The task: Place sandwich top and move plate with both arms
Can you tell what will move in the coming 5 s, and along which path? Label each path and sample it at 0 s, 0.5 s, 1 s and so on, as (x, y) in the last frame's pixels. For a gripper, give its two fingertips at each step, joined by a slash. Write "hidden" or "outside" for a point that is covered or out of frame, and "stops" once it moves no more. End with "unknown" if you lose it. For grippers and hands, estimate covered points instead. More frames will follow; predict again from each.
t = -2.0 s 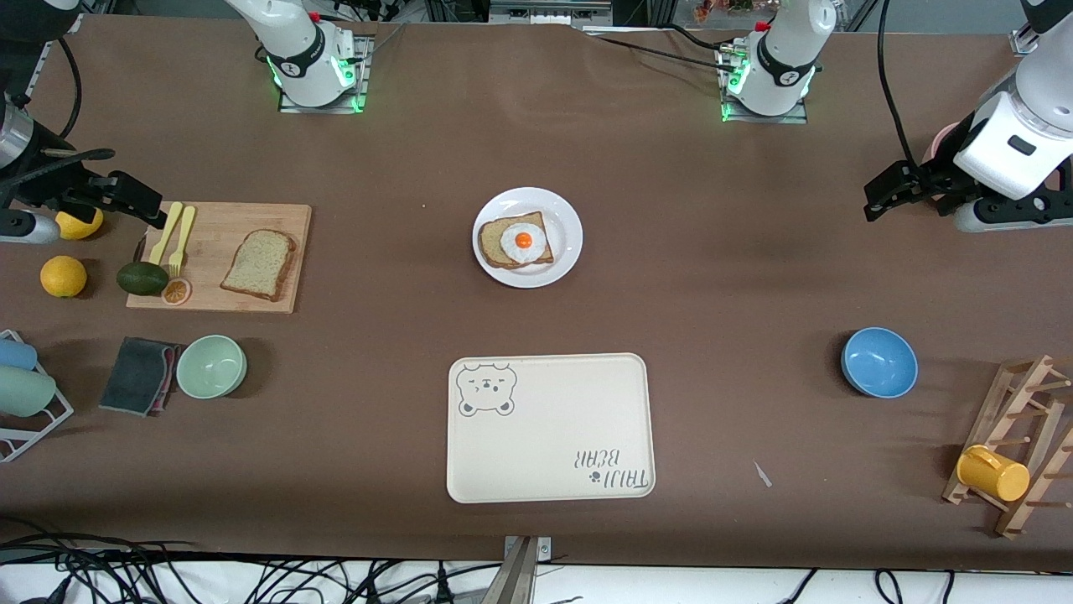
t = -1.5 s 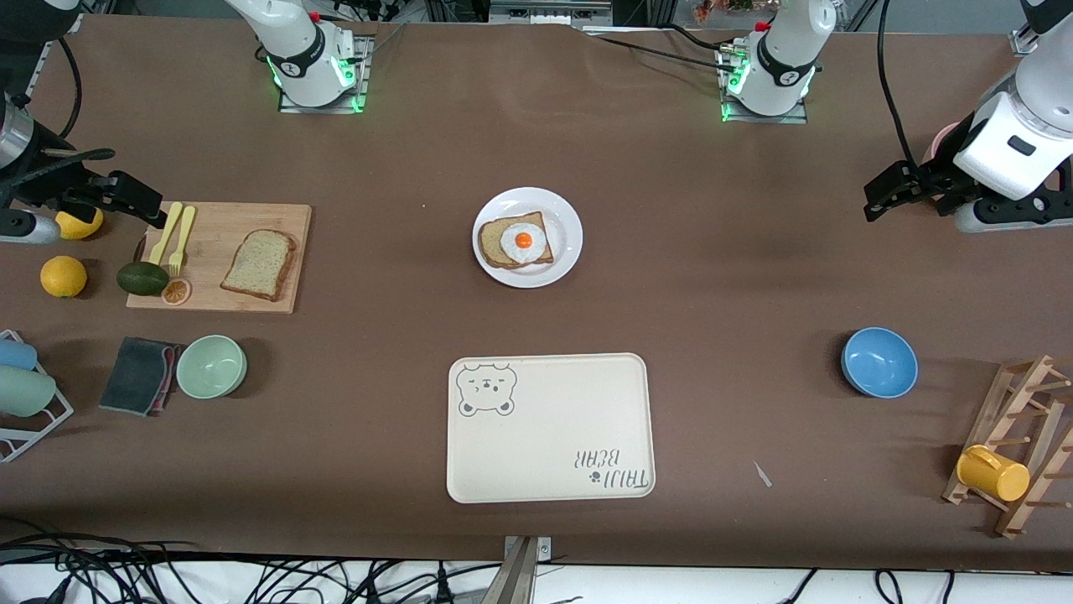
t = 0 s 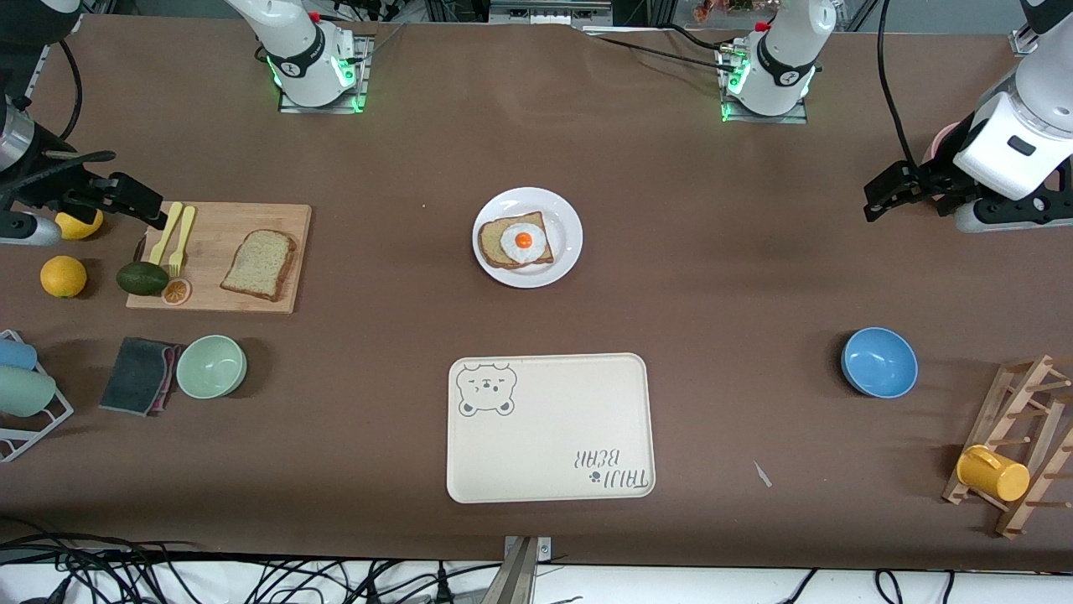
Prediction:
robot's right gripper: (97, 218)/(162, 224) (95, 219)/(159, 225) (127, 235)/(186, 240) (196, 273)/(245, 279) (228, 266)/(272, 273) (245, 270)/(280, 278) (270, 274)/(300, 281) (269, 269)/(296, 278) (267, 267)/(293, 277) stops

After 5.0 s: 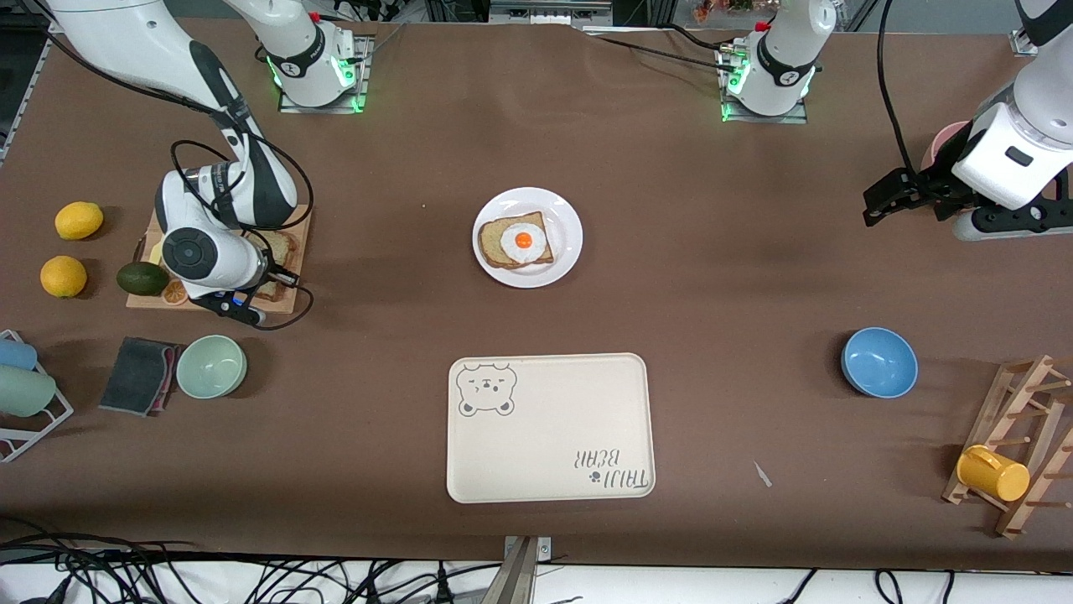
plain bread slice: (258, 265) (258, 265) (257, 266) (255, 266) (253, 267) (240, 273) (223, 280) (281, 277) hidden (496, 251) (511, 250)
robot's right gripper: (268, 268)/(285, 275) (274, 271)/(278, 272) (270, 267)/(274, 268) (270, 267)/(274, 268) (269, 266)/(273, 268) (270, 266)/(273, 267) (235, 287)/(239, 288) (284, 284)/(288, 285) (423, 267)/(427, 268) (522, 253)/(526, 254) (528, 246)/(531, 246)

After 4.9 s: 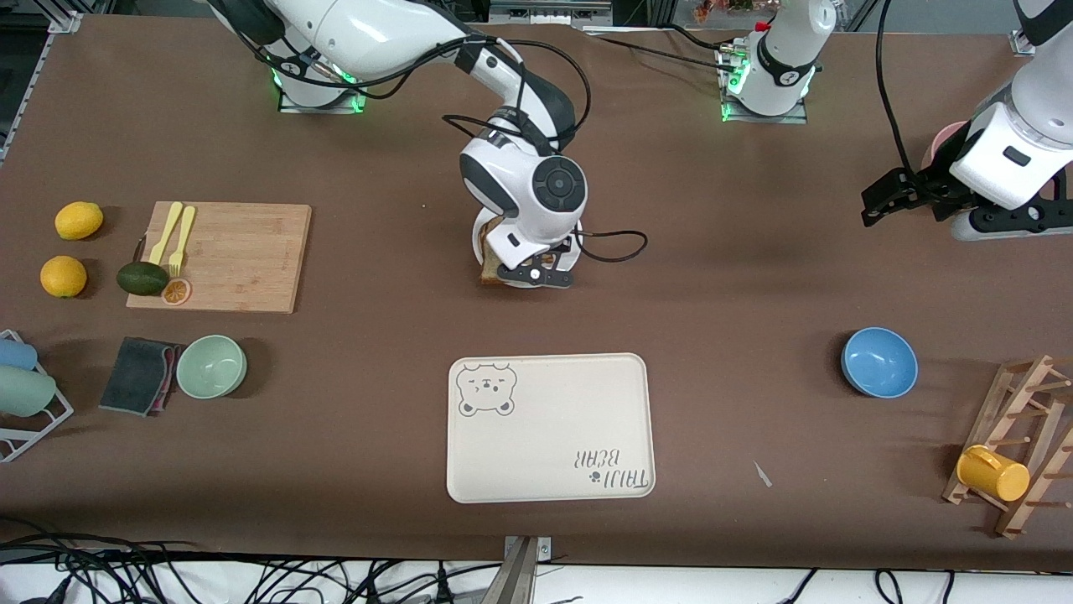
robot's left gripper: (866, 219)/(932, 215) (868, 220)/(934, 215) (869, 220)/(934, 216) (869, 221)/(934, 216) (871, 222)/(936, 217) (853, 224)/(916, 214) (860, 230)/(923, 228) (868, 252)/(924, 255) (817, 255)/(866, 258) (758, 255)/(795, 257) (669, 261)/(704, 266)
robot's right gripper: (527, 250)/(531, 251) (526, 246)/(530, 247) (529, 244)/(538, 246) (523, 244)/(549, 249) (477, 257)/(524, 269) (389, 297)/(439, 313) (316, 303)/(367, 320) (238, 299)/(292, 312) (200, 286)/(254, 296) (137, 249)/(191, 260) (104, 234)/(161, 242)

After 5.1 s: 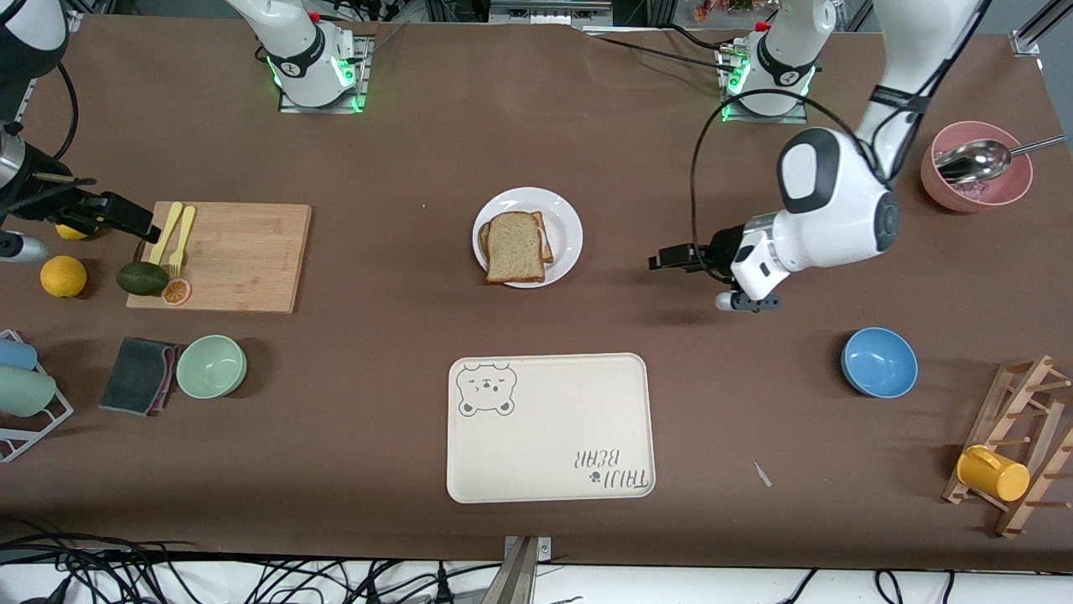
plain bread slice: (515, 248) (515, 248) (515, 248) (515, 248) (515, 248) (514, 248) (509, 246) (505, 246) (507, 256) (520, 286) (531, 325)
white round plate: (528, 237) (528, 237) (528, 237) (528, 237) (528, 237) (527, 236) (521, 236) (517, 236) (520, 246) (530, 275) (540, 310)
bread slice with fried egg: (516, 240) (516, 240) (516, 240) (516, 240) (516, 240) (515, 240) (511, 239) (506, 239) (508, 248) (520, 279) (531, 316)
robot's left gripper: (652, 263)/(686, 266) (617, 256)/(641, 260) (577, 241)/(601, 250) (574, 236)/(596, 248) (559, 226)/(580, 238) (556, 226)/(570, 234) (549, 222)/(559, 228) (553, 229)/(554, 230) (556, 236)/(557, 237) (568, 263)/(569, 263) (577, 294)/(578, 295)
robot's right gripper: (98, 230)/(156, 238) (106, 230)/(165, 237) (107, 228)/(166, 236) (108, 232)/(168, 239) (98, 231)/(160, 239) (96, 232)/(159, 240) (96, 232)/(159, 240) (96, 239)/(159, 247) (101, 244)/(165, 251) (99, 254)/(162, 262) (103, 247)/(165, 255)

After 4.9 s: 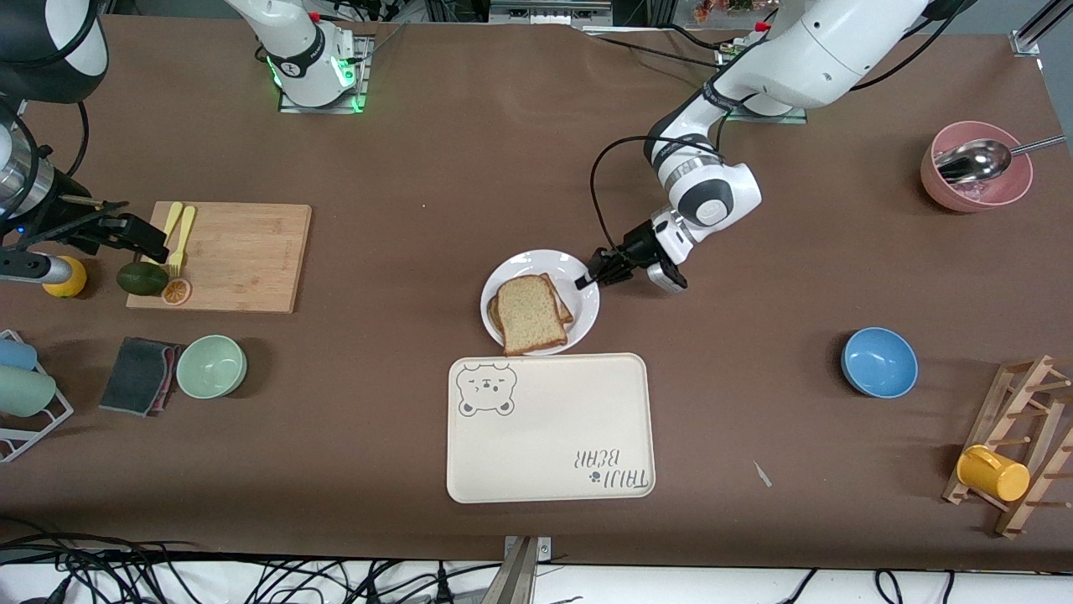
plain bread slice: (530, 315) (534, 352) (543, 397) (547, 432) (551, 456) (556, 464) stops
white round plate: (540, 302) (542, 334) (546, 373) (548, 406) (552, 429) (556, 437) stops
bread slice with fried egg: (530, 307) (533, 342) (539, 382) (542, 415) (546, 436) (550, 444) stops
robot's left gripper: (577, 287)/(578, 287) (578, 315)/(579, 315) (579, 347)/(580, 347) (578, 379)/(579, 379) (580, 400)/(581, 399) (586, 411)/(589, 409) (587, 408)/(603, 401) (593, 398)/(614, 387) (606, 404)/(627, 392) (623, 413)/(642, 399) (614, 407)/(633, 393)

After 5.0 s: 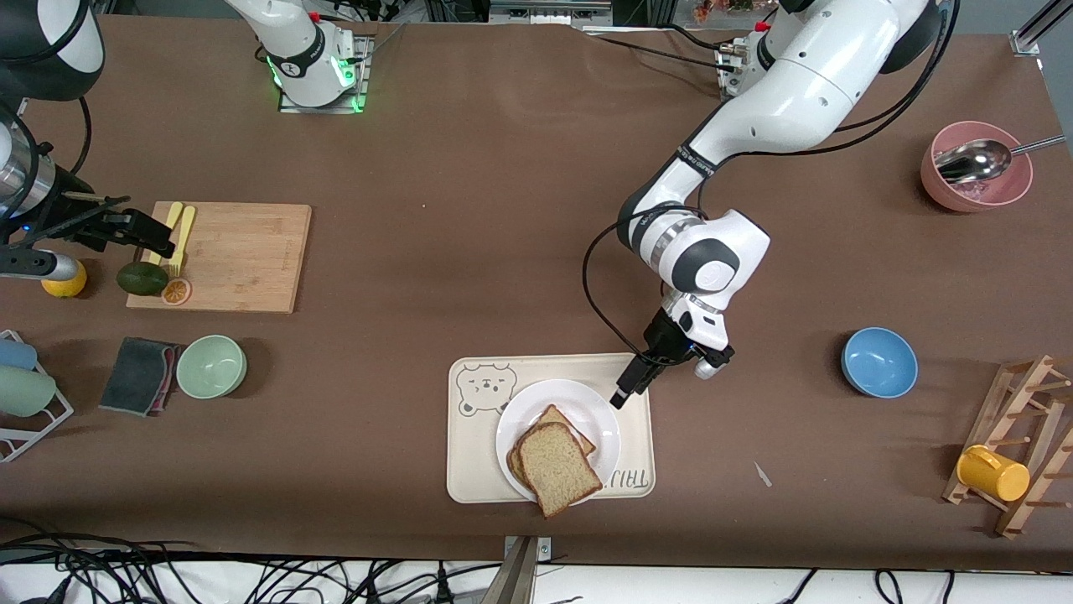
robot's left gripper: (615, 406)/(635, 393) (629, 433)/(637, 413) (639, 444)/(648, 425) (661, 430)/(680, 417) (717, 403)/(750, 393) (782, 383)/(827, 373) (846, 367)/(897, 354) (914, 338)/(972, 323) (960, 289)/(1026, 272) (969, 263)/(1038, 250) (942, 251)/(1006, 244)

